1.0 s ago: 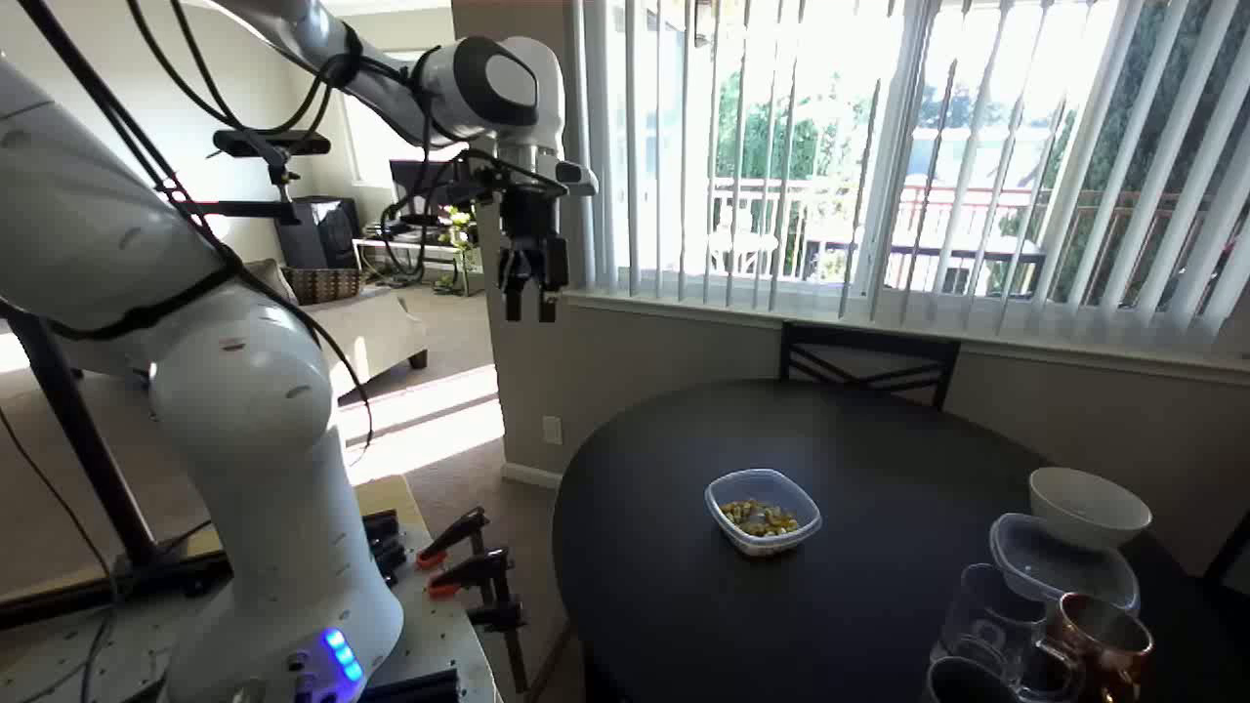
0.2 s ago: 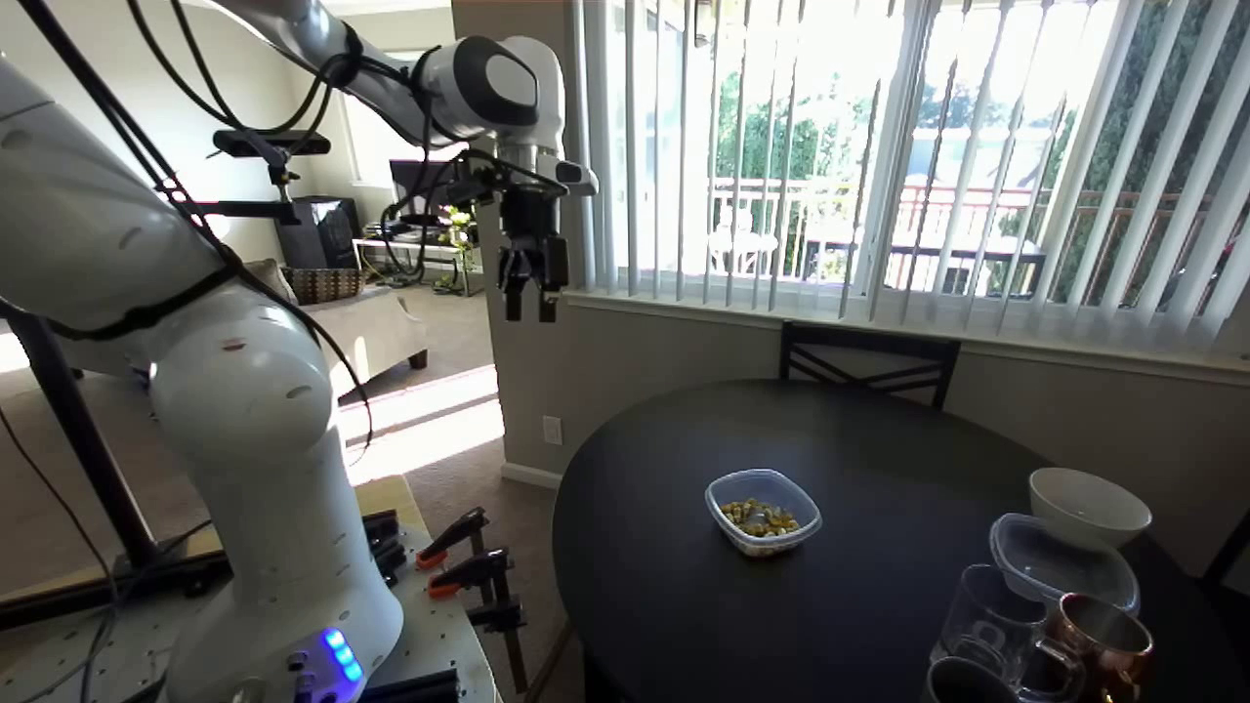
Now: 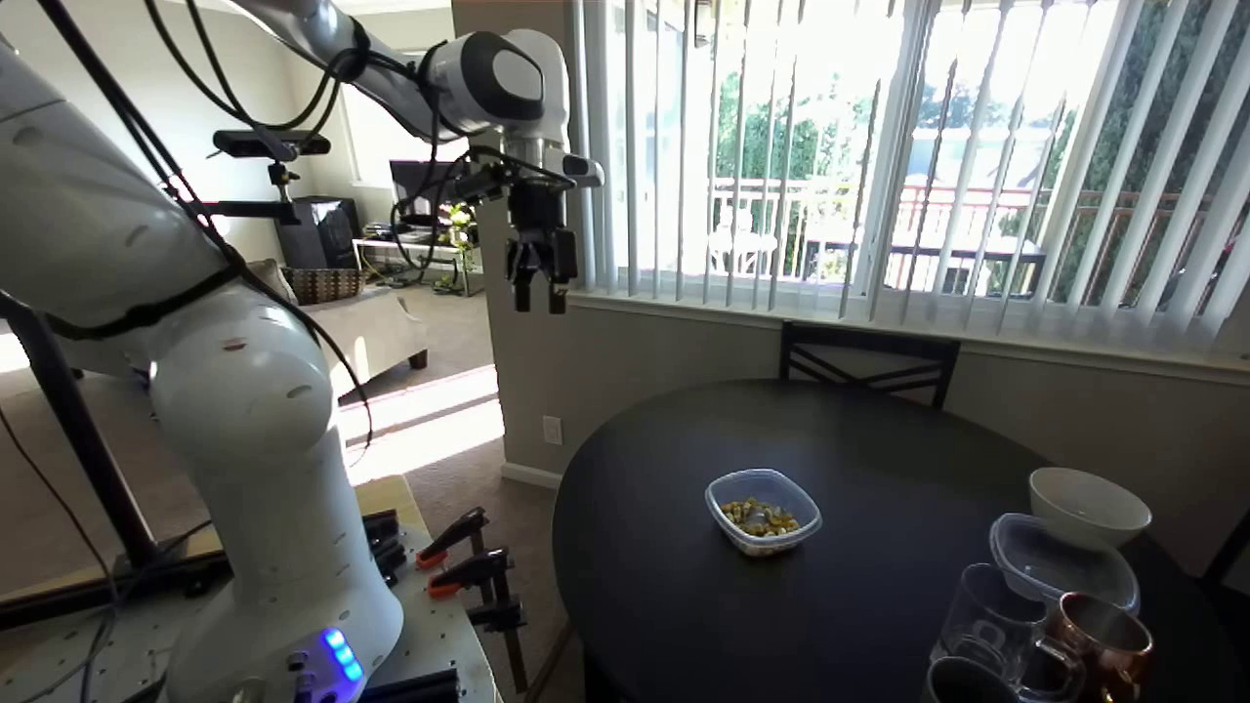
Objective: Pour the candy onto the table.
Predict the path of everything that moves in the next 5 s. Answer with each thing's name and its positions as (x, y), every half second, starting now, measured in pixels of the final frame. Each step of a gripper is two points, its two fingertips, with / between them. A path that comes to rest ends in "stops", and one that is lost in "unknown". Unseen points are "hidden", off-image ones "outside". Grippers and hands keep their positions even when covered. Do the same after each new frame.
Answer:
gripper: (557, 313)/(526, 312) (642, 286)/(608, 285) (732, 324)/(699, 327) (709, 378)/(678, 370) (708, 382)/(677, 374) (715, 400)/(682, 391) (734, 439)/(702, 427) (743, 468)/(712, 452) (737, 488)/(707, 472) (740, 486)/(710, 470) (749, 494)/(719, 477)

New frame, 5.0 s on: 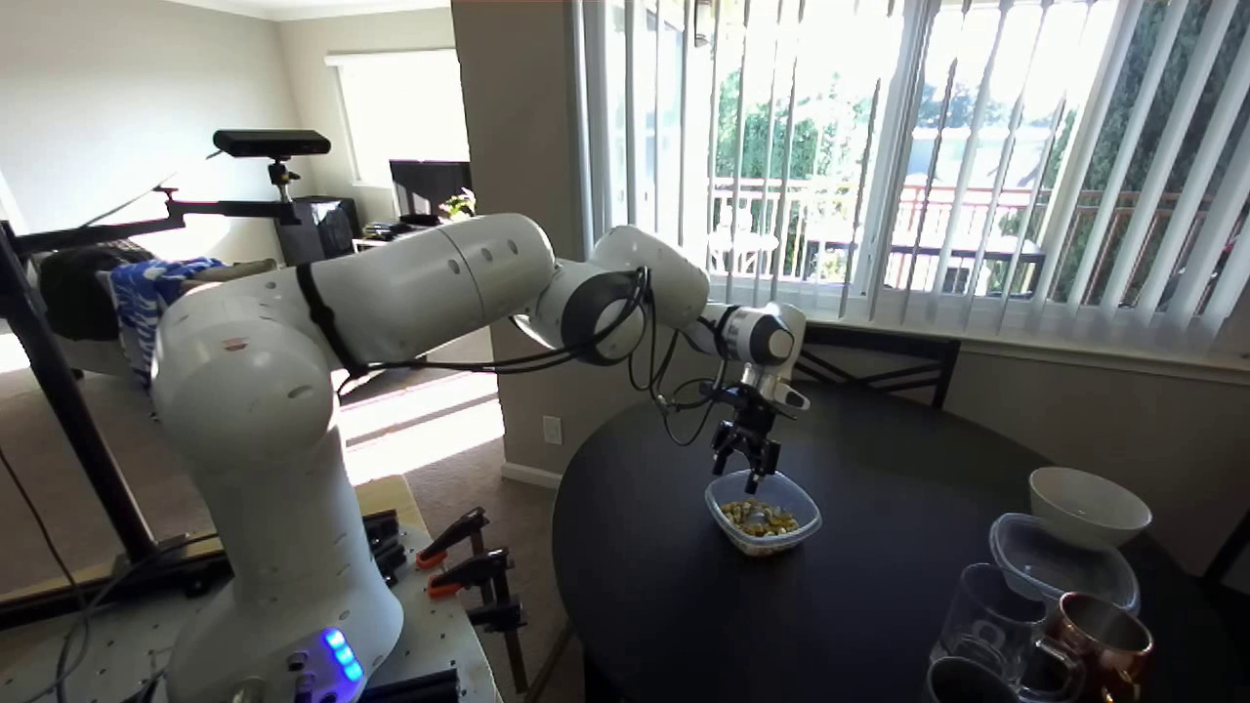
clear plastic container: (764, 512) (762, 510) (766, 504) (757, 470) (724, 416) (693, 407) (661, 410) (641, 397) (629, 383) stops
gold-wrapped candies: (760, 523) (758, 522) (765, 516) (755, 480) (721, 426) (691, 418) (661, 427) (655, 436) (673, 480) (681, 496) (683, 498)
gripper: (749, 494)/(719, 477) (745, 489)/(723, 478) (740, 485)/(733, 481) (732, 451)/(730, 450) (700, 389)/(698, 387) (679, 374)/(677, 372) (657, 372)/(656, 369) (644, 351)/(643, 348) (642, 342)/(642, 339) (640, 326)/(640, 323) (644, 329)/(644, 326)

